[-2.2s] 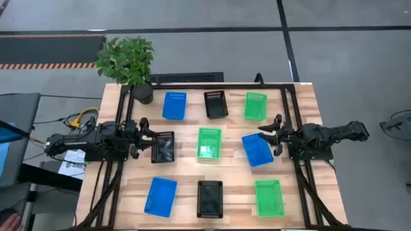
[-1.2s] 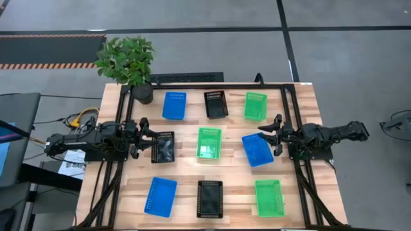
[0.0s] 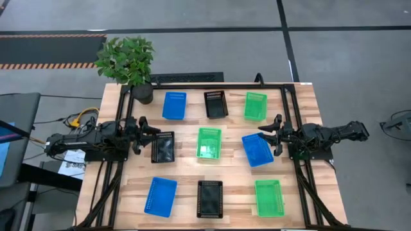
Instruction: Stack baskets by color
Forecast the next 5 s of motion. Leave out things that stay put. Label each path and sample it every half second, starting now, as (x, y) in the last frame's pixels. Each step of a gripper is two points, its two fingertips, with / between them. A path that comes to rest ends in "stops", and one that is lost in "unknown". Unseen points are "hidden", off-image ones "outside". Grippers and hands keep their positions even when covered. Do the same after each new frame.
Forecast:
blue plastic basket: (258, 150) (258, 150) (258, 150) (258, 150) (258, 150) (258, 150) (258, 150) (258, 149) (259, 149) (237, 127) (198, 100)
robot's left gripper: (161, 131)/(160, 136) (160, 124)/(159, 126) (158, 119)/(157, 119) (149, 109)/(146, 109) (145, 106)/(141, 106) (152, 109)/(149, 110) (160, 121)/(161, 122) stops
robot's right gripper: (257, 134)/(258, 127) (257, 133)/(258, 127) (262, 129)/(260, 125) (268, 109)/(267, 109) (274, 101)/(273, 100) (257, 123)/(263, 120) (266, 143)/(275, 138) (262, 146)/(270, 142) (266, 143)/(266, 143) (244, 122)/(245, 122) (202, 93)/(202, 93)

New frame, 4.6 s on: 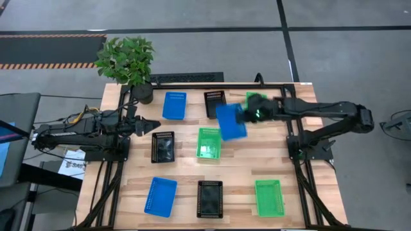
blue plastic basket: (231, 122) (189, 95) (183, 97) (176, 99) (175, 101) stops
robot's left gripper: (159, 122)/(161, 124) (159, 121)/(160, 123) (159, 121)/(160, 122) (159, 120)/(160, 121) (159, 120)/(160, 121) (159, 120)/(160, 121) (159, 120)/(160, 121) (159, 120)/(160, 121) (161, 119)/(166, 118) (154, 109)/(160, 109) (158, 108)/(162, 108)
robot's right gripper: (236, 113)/(236, 113) (195, 91)/(195, 91) (180, 99)/(181, 99) (183, 97)/(184, 97) (182, 97)/(185, 97) (178, 95)/(184, 96) (184, 85)/(190, 84) (185, 93)/(190, 91) (196, 90)/(201, 87) (203, 90)/(207, 87) (192, 100)/(196, 98)

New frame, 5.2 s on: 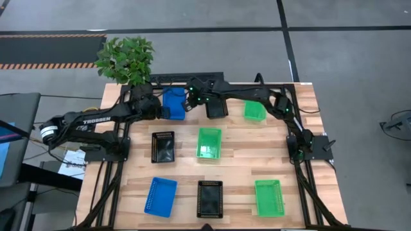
blue plastic basket: (174, 106) (174, 106) (176, 103) (177, 103) (177, 103) (177, 102) (177, 102) (175, 98) stops
robot's left gripper: (160, 111)/(165, 111) (164, 113)/(168, 113) (171, 121)/(175, 122) (168, 116)/(171, 116) (166, 119)/(169, 119) (166, 111)/(169, 111) (181, 112)/(181, 112) (182, 117)/(182, 117) (182, 112)/(182, 112) (178, 109)/(179, 110) (176, 103)/(176, 103)
robot's right gripper: (189, 103)/(192, 101) (184, 102)/(188, 100) (185, 101)/(190, 99) (188, 100)/(192, 98) (182, 110)/(184, 105) (192, 110)/(195, 102) (216, 95)/(220, 87) (223, 98)/(227, 91) (221, 99)/(225, 92) (223, 99)/(227, 93) (227, 101)/(232, 96)

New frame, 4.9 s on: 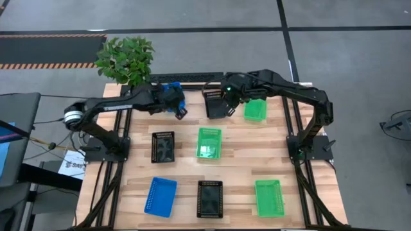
blue plastic basket: (172, 97) (173, 96) (174, 99) (175, 107) (178, 112) (180, 115) (183, 114) (187, 112) (190, 113) stops
blue plastic basket: (172, 98) (173, 98) (174, 101) (175, 108) (178, 113) (180, 116) (183, 115) (187, 113) (190, 114) stops
robot's left gripper: (176, 101)/(176, 101) (173, 101)/(173, 101) (176, 109)/(176, 109) (183, 120)/(183, 120) (181, 114)/(181, 114) (159, 119)/(159, 119) (167, 118)/(167, 118) (177, 106)/(177, 106) (182, 104)/(182, 104) (190, 132)/(190, 132) (194, 130)/(194, 130)
robot's right gripper: (228, 100)/(232, 94) (226, 104)/(230, 99) (226, 105)/(230, 100) (225, 106)/(228, 101) (224, 106)/(227, 101) (224, 105)/(227, 100) (224, 105)/(227, 101) (224, 105)/(227, 100) (226, 107)/(229, 103) (227, 112)/(230, 108) (229, 112)/(232, 108)

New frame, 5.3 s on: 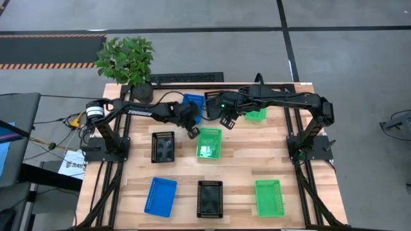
black plastic basket: (163, 147) (163, 147) (163, 147) (167, 148) (182, 149) (193, 150) (196, 150) (196, 148) (198, 145) stops
green plastic basket: (209, 143) (209, 143) (209, 143) (209, 143) (213, 143) (217, 143) (220, 143) (221, 144) (228, 134) (241, 107) (256, 97)
robot's left gripper: (195, 123)/(195, 123) (190, 118)/(190, 118) (149, 131)/(151, 132) (146, 142)/(148, 143) (177, 145)/(178, 145) (185, 145)/(185, 145) stops
robot's right gripper: (229, 112)/(232, 108) (227, 112)/(230, 107) (221, 111)/(225, 106) (220, 113)/(223, 108) (220, 119)/(224, 114) (227, 139)/(234, 134) (225, 144)/(233, 141) (227, 144)/(229, 143) (230, 137)/(230, 137) (250, 103)/(251, 102) (267, 93)/(268, 93)

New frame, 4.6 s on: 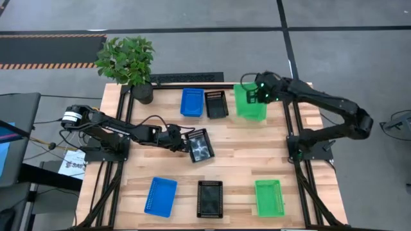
green plastic basket: (248, 100) (258, 96) (256, 99) (256, 102) (256, 105) (255, 105) (252, 103) (249, 101) stops
green plastic basket: (256, 107) (256, 107) (256, 107) (256, 107) (256, 107) (255, 106) (252, 104) (248, 102) stops
robot's right gripper: (256, 97)/(256, 97) (267, 96)/(268, 96) (263, 99)/(264, 99) (264, 99)/(266, 100) (263, 96)/(269, 96) (267, 107)/(273, 107) (262, 105)/(268, 105) (262, 99)/(267, 99) (271, 99)/(276, 98) (274, 99)/(279, 98) (268, 102)/(272, 101)

